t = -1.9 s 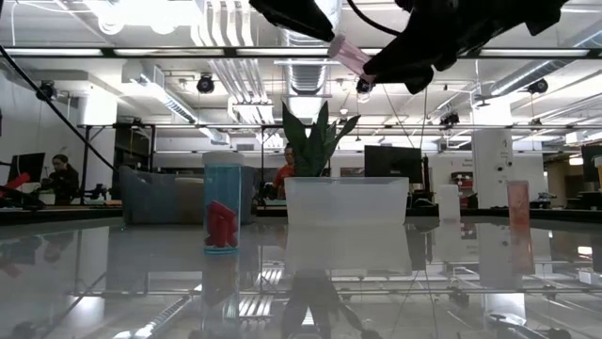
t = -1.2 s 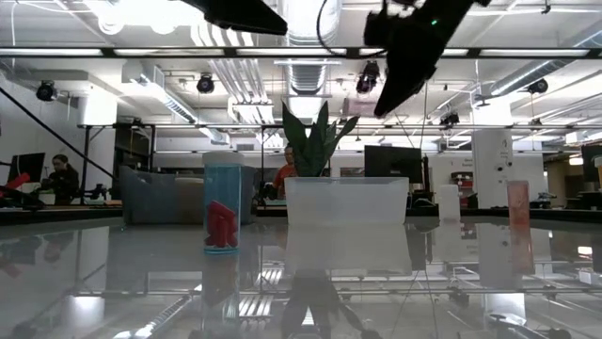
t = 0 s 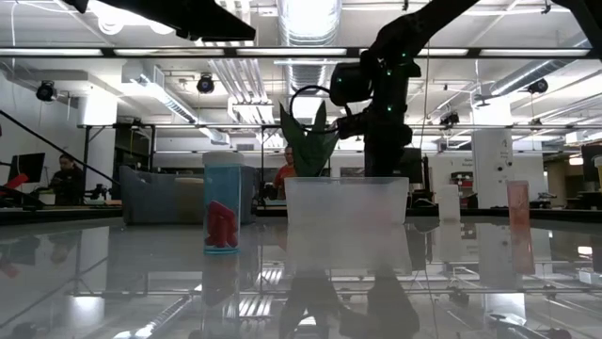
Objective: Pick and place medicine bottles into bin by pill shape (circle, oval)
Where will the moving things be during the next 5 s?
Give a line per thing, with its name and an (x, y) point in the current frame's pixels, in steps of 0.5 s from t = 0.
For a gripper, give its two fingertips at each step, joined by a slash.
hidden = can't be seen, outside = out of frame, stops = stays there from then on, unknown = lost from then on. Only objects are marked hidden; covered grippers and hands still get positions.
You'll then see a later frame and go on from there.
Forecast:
blue bottle with red pills: (222, 202) (222, 202) (222, 202) (222, 202) (222, 202) (222, 202) (222, 202) (222, 202) (222, 202) (223, 196) (232, 167)
robot's left gripper: (252, 37)/(252, 35) (252, 37)/(253, 34) (252, 37)/(253, 30) (259, 21)/outside (285, 28)/outside (249, 79)/(236, 45) (239, 144)/(218, 121) (240, 163)/(221, 152) (238, 165)/(226, 159) (235, 164)/(229, 161) (250, 119)/(247, 113)
robot's right gripper: (375, 193)/(373, 192) (372, 158)/(371, 159) (387, 119)/(384, 125) (395, 87)/(388, 95) (419, 64)/(410, 71) (430, 63)/(420, 69) stops

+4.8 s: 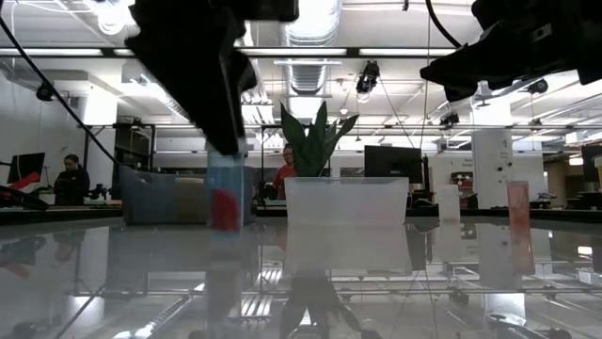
blue bottle with red pills: (225, 187) (244, 137) (238, 137) (228, 166) hidden hidden hidden hidden hidden hidden hidden
robot's left gripper: (238, 149)/(233, 145) (246, 101)/(246, 97) (239, 119)/(241, 118) (227, 153)/(231, 153) (227, 168)/(231, 168) (225, 176)/(230, 177) (225, 177)/(230, 178) (225, 175)/(232, 176) (239, 127)/(246, 125) (279, 63)/(281, 57) (285, 57)/(286, 52)
robot's right gripper: (430, 64)/(421, 70) (430, 64)/(421, 70) (430, 64)/(421, 70) (430, 64)/(421, 70) (430, 64)/(421, 70) (430, 64)/(421, 71) (430, 64)/(421, 71) (430, 64)/(421, 71) (424, 49)/(416, 59) (425, 58)/(419, 71) (447, 85)/(448, 97)

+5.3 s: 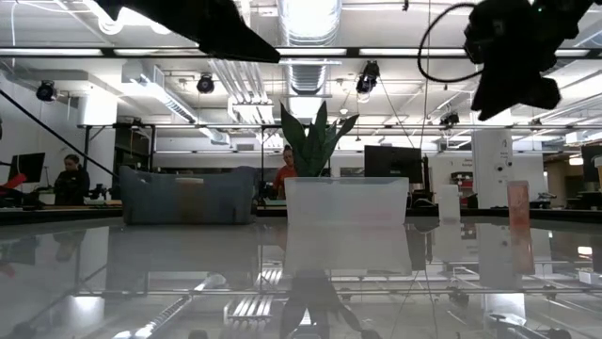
red-orange pill bottle: (518, 205) (518, 205) (518, 205) (518, 205) (518, 205) (518, 205) (493, 182) (453, 146) (389, 138) (368, 169) (367, 184)
robot's left gripper: (276, 59)/(275, 57) (250, 70)/(249, 72) (243, 57)/(244, 61) (241, 56)/(242, 59) (241, 56)/(242, 59) (241, 57)/(242, 60) (240, 61)/(241, 64) stops
robot's right gripper: (474, 111)/(479, 120) (487, 131)/(498, 136) (508, 137)/(517, 139) (509, 159)/(528, 162) (498, 179)/(522, 181) (498, 194)/(519, 195) (503, 191)/(515, 192) (451, 137)/(462, 141) (378, 128)/(386, 131) (359, 161)/(366, 163) (357, 174)/(363, 175)

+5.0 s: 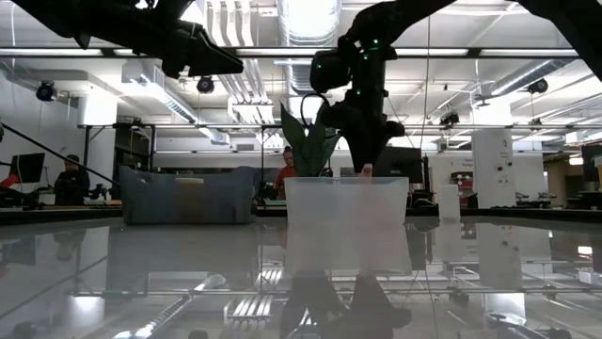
red-orange pill bottle: (367, 184) (369, 193) (370, 198) (372, 203) stops
robot's left gripper: (239, 64)/(240, 68) (239, 64)/(240, 68) (239, 64)/(240, 68) (240, 64)/(240, 68) (240, 64)/(240, 68) (240, 63)/(240, 67) (244, 33)/(245, 31) (240, 17)/(238, 3) (87, 4)/outside outside outside
robot's right gripper: (357, 174)/(363, 175) (357, 184)/(364, 185) (357, 185)/(364, 186) (361, 193)/(368, 193) (360, 190)/(373, 190) (367, 152)/(378, 155) (376, 109)/(382, 119) (385, 98)/(384, 109) (379, 89)/(376, 99) stops

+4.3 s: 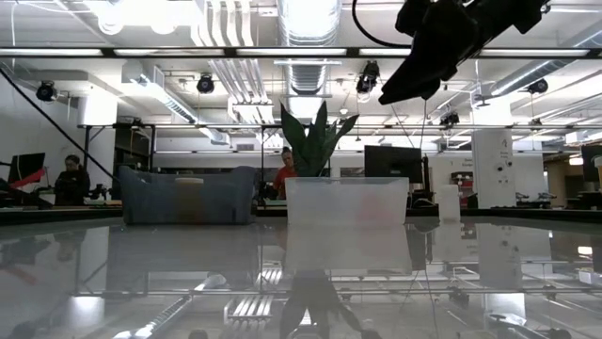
yellow pill bottle: hidden hidden hidden hidden hidden hidden (202, 83) (279, 97) (299, 105) (306, 96) (310, 92)
robot's left gripper: outside outside outside outside outside (40, 137)/(34, 135) (220, 77)/(218, 71) (290, 120)/(290, 117) (300, 115)/(300, 113) (304, 110)/(304, 108) (310, 102)/(310, 99)
robot's right gripper: (381, 90)/(377, 100) (381, 91)/(377, 100) (380, 90)/(376, 99) (380, 90)/(376, 99) (380, 90)/(376, 99) (380, 90)/(376, 99) (374, 63)/(368, 76) (351, 31)/(343, 51) (310, 44)/(305, 62) (298, 64)/(294, 78) (297, 65)/(294, 79)

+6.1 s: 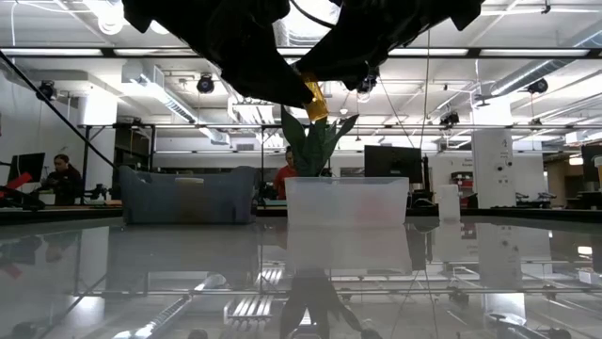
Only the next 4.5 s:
yellow pill bottle: (310, 91) (318, 103) (301, 132) (301, 173) (303, 199) (303, 202) stops
robot's left gripper: (307, 104)/(308, 98) (270, 80)/(265, 77) (244, 53)/(241, 52) (230, 49)/(228, 47) (230, 50)/(228, 49) (230, 51)/(228, 50) (230, 50)/(228, 49) (231, 44)/(230, 42) stops
robot's right gripper: (297, 69)/(295, 77) (308, 80)/(307, 87) (286, 112)/(290, 116) (287, 166)/(294, 167) (289, 183)/(298, 183) (291, 172)/(303, 173) (322, 118)/(332, 123) (365, 64)/(373, 88) (494, 57)/(509, 83) outside

